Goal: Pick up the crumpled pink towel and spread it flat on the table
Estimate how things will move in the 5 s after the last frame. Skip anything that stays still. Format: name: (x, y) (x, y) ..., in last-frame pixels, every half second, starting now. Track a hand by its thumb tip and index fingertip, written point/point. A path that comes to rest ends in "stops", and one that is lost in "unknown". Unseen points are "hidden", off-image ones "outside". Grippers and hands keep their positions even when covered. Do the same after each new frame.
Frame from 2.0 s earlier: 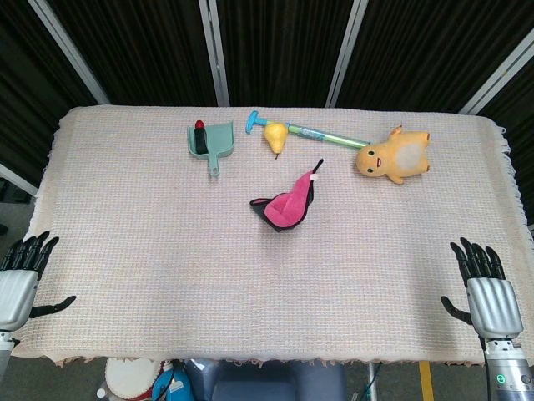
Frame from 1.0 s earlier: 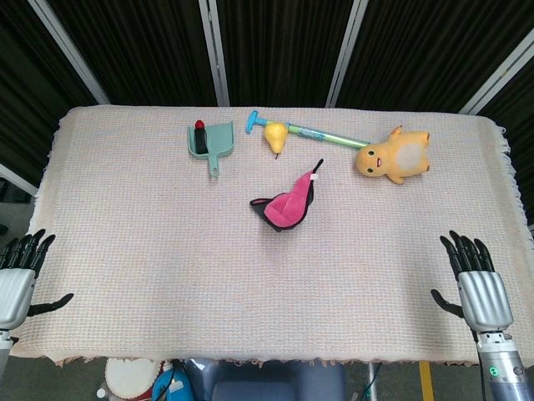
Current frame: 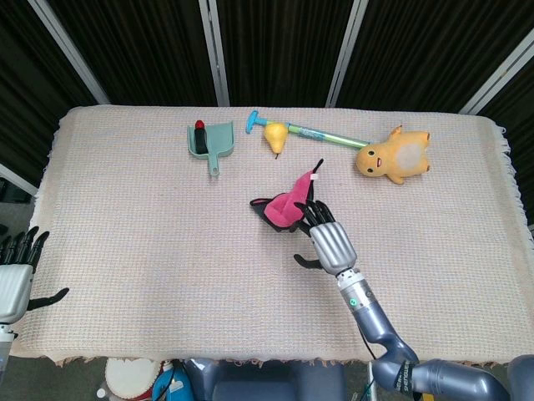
pink towel with black trim: (289, 205) (289, 205) (289, 205) (289, 205) (289, 204) (287, 201) (282, 199) (273, 199) (269, 200) (269, 203) (267, 206)
left robot hand: (68, 289)/(49, 231) (67, 288)/(46, 231) (69, 289)/(49, 232) (71, 290)/(53, 233) (75, 291)/(57, 234) (82, 291)/(65, 235) (96, 283)/(79, 228) (119, 267)/(104, 211) (148, 229)/(137, 181) (187, 209)/(180, 177) (221, 205)/(216, 181)
right robot hand: (295, 256)/(290, 231) (276, 245)/(274, 222) (274, 239)/(273, 222) (280, 233)/(279, 223) (284, 230)/(284, 225) (286, 208)/(285, 201) (276, 186)/(274, 178) (261, 180)/(259, 172) (264, 184)/(261, 177) (266, 187)/(263, 180) (262, 190)/(259, 182)

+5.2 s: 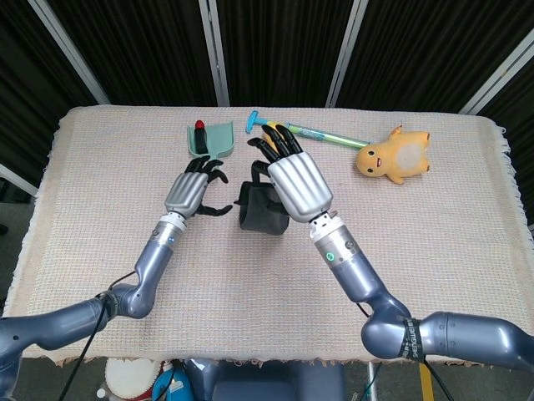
pink towel with black trim: (265, 207) (263, 210) (264, 210) (265, 209) (267, 207) (270, 205) (271, 201) (269, 193) (269, 181) (270, 177) (277, 206)
left robot hand: (232, 206)/(227, 183) (240, 210)/(237, 192) (243, 217)/(243, 199) (241, 216)/(239, 203) (231, 206)/(227, 200) (219, 192)/(215, 186) (214, 181)/(212, 173) (221, 173)/(219, 165) (233, 165)/(230, 157) (243, 167)/(240, 159) (236, 212)/(234, 204)
right robot hand: (259, 191)/(256, 184) (258, 192)/(255, 185) (261, 192)/(258, 185) (268, 191)/(266, 183) (286, 189)/(283, 181) (310, 190)/(307, 181) (322, 191)/(320, 182) (319, 176)/(318, 167) (315, 160)/(315, 151) (316, 158)/(316, 149) (325, 204)/(325, 195)

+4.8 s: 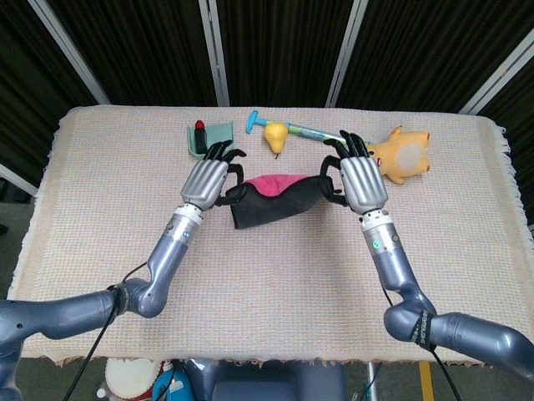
pink towel with black trim: (275, 197) (279, 219) (285, 222) (287, 230) (287, 236) (284, 247) (282, 252) (282, 256) (283, 259) stops
left robot hand: (243, 194)/(239, 186) (227, 239)/(225, 231) (230, 251)/(229, 244) (231, 266)/(229, 258) (229, 272)/(227, 266) (225, 282)/(221, 276) (227, 291)/(223, 286) (230, 298)/(226, 293) (232, 306)/(233, 292) (226, 311)/(234, 267) (221, 304)/(222, 276)
right robot hand: (324, 187)/(323, 179) (328, 228)/(329, 221) (333, 237)/(335, 230) (337, 252)/(339, 246) (336, 264)/(338, 258) (327, 277)/(329, 271) (323, 285)/(324, 279) (319, 293)/(320, 287) (321, 297)/(316, 285) (327, 304)/(317, 261) (341, 294)/(337, 243)

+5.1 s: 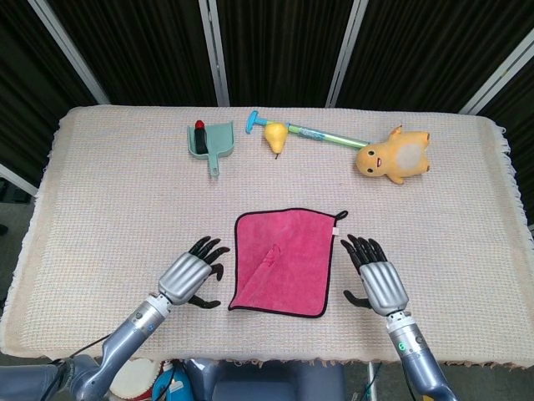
pink towel with black trim: (284, 262) (284, 262) (284, 262) (284, 262) (284, 262) (284, 262) (283, 263) (281, 264) (276, 266) (270, 267) (267, 267)
left robot hand: (220, 302)/(219, 280) (234, 304)/(236, 282) (235, 302)/(237, 281) (234, 303)/(236, 281) (236, 302)/(239, 280) (238, 301)/(242, 282) (236, 303)/(241, 285) (232, 298)/(236, 284) (220, 289)/(223, 276) (211, 287)/(215, 274) (207, 285)/(213, 268)
right robot hand: (345, 291)/(341, 241) (353, 284)/(352, 233) (360, 281)/(361, 229) (361, 277)/(365, 226) (364, 277)/(367, 226) (365, 277)/(368, 226) (363, 278)/(365, 228) (363, 279)/(366, 228) (360, 281)/(362, 230) stops

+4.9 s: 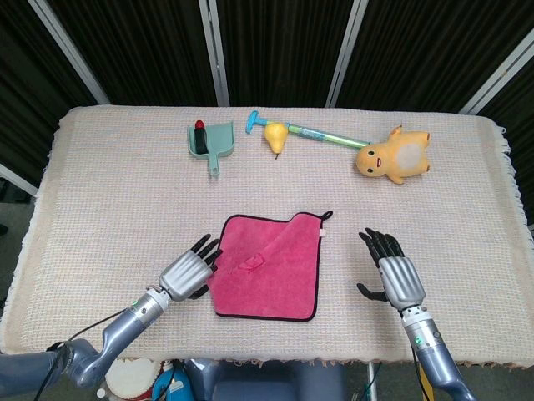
pink towel with black trim: (267, 267) (267, 267) (267, 267) (266, 267) (263, 265) (258, 262) (255, 258) (246, 254) stops
left robot hand: (209, 287)/(212, 273) (200, 276)/(218, 246) (202, 269)/(229, 233) (207, 265)/(236, 229) (199, 259)/(224, 226) (191, 253)/(213, 221) (189, 249)/(209, 217) (176, 252)/(198, 216) (174, 258)/(194, 221) (188, 261)/(207, 221) (193, 282)/(219, 248)

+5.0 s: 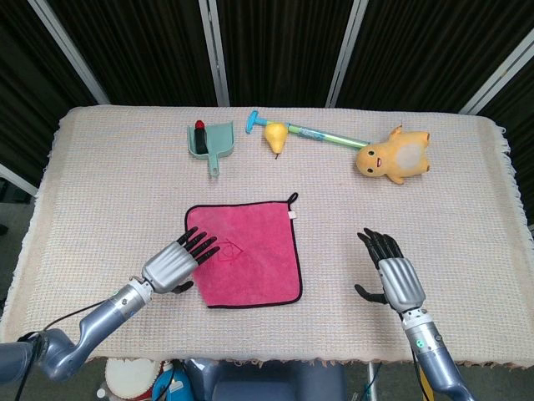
left robot hand: (193, 282)/(219, 248) (189, 303)/(220, 258) (204, 311)/(231, 266) (215, 309)/(242, 266) (212, 302)/(239, 259) (203, 293)/(226, 247) (198, 289)/(219, 242) (197, 290)/(217, 242) (195, 293)/(216, 246) (190, 305)/(214, 259) (183, 314)/(210, 268)

